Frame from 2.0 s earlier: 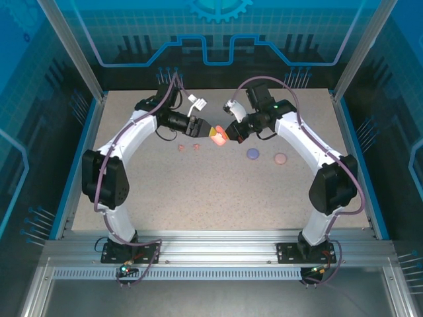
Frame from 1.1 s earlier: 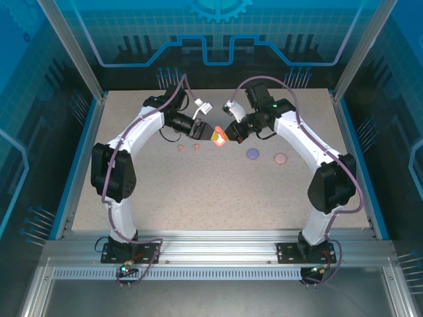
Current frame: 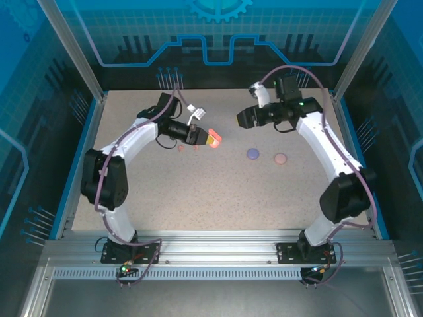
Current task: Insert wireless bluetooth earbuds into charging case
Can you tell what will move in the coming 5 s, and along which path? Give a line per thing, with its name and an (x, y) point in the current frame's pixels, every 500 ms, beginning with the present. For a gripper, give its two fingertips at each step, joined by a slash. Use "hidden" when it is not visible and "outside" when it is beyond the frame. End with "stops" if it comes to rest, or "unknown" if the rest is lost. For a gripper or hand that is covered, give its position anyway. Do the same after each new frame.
pink charging case: (214, 139) (187, 124) (161, 108) (149, 102) (146, 101) (145, 101) (145, 102) (145, 103) (147, 104) stops
robot's left gripper: (211, 141)/(213, 141) (185, 122)/(188, 124) (155, 106)/(159, 106) (145, 103)/(149, 103) (143, 103)/(148, 103) (143, 103)/(147, 103) (144, 105)/(148, 104) (144, 106)/(148, 105) (145, 106)/(150, 106) stops
robot's right gripper: (238, 119)/(250, 115) (227, 130)/(242, 132) (191, 138)/(206, 138) (176, 143)/(189, 143) (175, 142)/(186, 142) (177, 144)/(187, 145) (179, 143)/(185, 144) (181, 143)/(185, 144) (189, 155)/(193, 155) (189, 167)/(196, 166) (191, 170)/(198, 170)

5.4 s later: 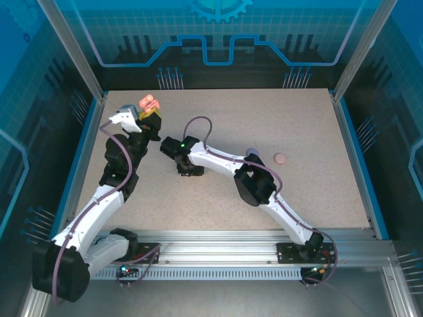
pink charging case: (149, 104) (150, 104) (151, 105) (151, 105) (152, 106) (165, 108) (186, 113) (192, 109) (202, 97) (205, 94) (206, 93)
robot's left gripper: (148, 107)/(152, 107) (148, 107)/(153, 107) (149, 108)/(153, 108) (150, 108)/(154, 108) (150, 109)/(155, 108) (157, 108)/(162, 109) (183, 114)/(187, 116) (188, 110)/(193, 112) (200, 98)/(205, 100) (203, 95)/(208, 97) (204, 95)/(209, 97)
robot's right gripper: (191, 170)/(198, 170) (191, 170)/(198, 168) (191, 170)/(198, 168) (191, 170)/(197, 168) (192, 169)/(196, 168) (206, 156)/(209, 155) (223, 127)/(227, 127) (230, 90)/(234, 91) (220, 80)/(223, 81) (212, 83)/(214, 83) (208, 87)/(211, 88)

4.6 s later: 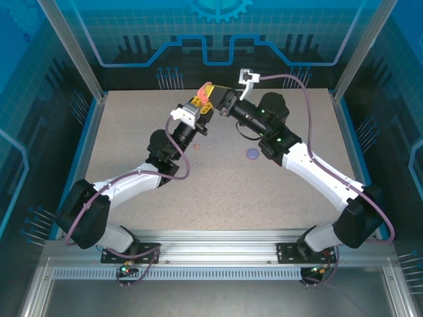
pink charging case: (206, 93) (206, 93) (208, 95) (208, 96) (209, 97) (209, 98) hidden (185, 92) (165, 90) (158, 91) (158, 94)
small pink earbud: hidden hidden hidden hidden hidden hidden hidden (191, 90) (171, 88) (164, 88) (164, 91)
robot's left gripper: (203, 95)/(208, 97) (204, 95)/(209, 98) (205, 97)/(210, 99) (206, 98)/(210, 100) (206, 99)/(211, 102) (206, 99)/(211, 102) (204, 97)/(209, 100) (182, 94)/(187, 95) (161, 94)/(166, 95) (156, 94)/(161, 95) (155, 98)/(160, 98)
robot's right gripper: (211, 84)/(213, 85) (208, 87)/(210, 88) (208, 90)/(210, 90) (208, 92)/(211, 93) (211, 94)/(214, 95) (211, 92)/(217, 94) (212, 89)/(225, 94) (242, 94)/(258, 102) (210, 123)/(226, 127) (193, 140)/(206, 140) (193, 144)/(204, 144)

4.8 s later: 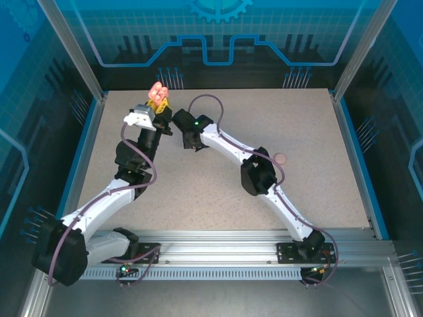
robot's right gripper: (192, 141)/(204, 141) (192, 143)/(201, 143) (194, 142)/(201, 142) (195, 143)/(200, 142) (203, 152)/(207, 151) (205, 157)/(211, 155) (206, 157)/(213, 155) (205, 158)/(214, 156) (209, 156)/(218, 154) (210, 151)/(223, 149) (211, 153)/(222, 155)

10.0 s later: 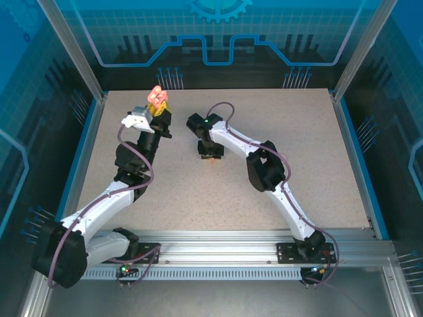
pink charging case: (157, 96) (158, 97) (167, 100) (181, 106) (196, 111) (201, 112) stops
small pink earbud: (163, 94) (164, 94) (174, 98) (188, 105) (203, 110) (208, 112) (208, 112) (208, 112) hidden hidden hidden
small pink earbud: (212, 159) (213, 162) hidden hidden hidden hidden hidden hidden (206, 105) stops
robot's left gripper: (156, 100)/(161, 100) (156, 100)/(161, 101) (165, 102)/(170, 103) (177, 107)/(182, 109) (197, 114)/(201, 117) (198, 113)/(203, 116) stops
robot's right gripper: (211, 156)/(217, 157) (214, 158)/(218, 158) (224, 137)/(229, 137) (232, 96)/(238, 96) (228, 83)/(234, 82) (215, 92)/(220, 88) (212, 95)/(216, 91) (209, 98)/(213, 94) (208, 100)/(212, 97) stops

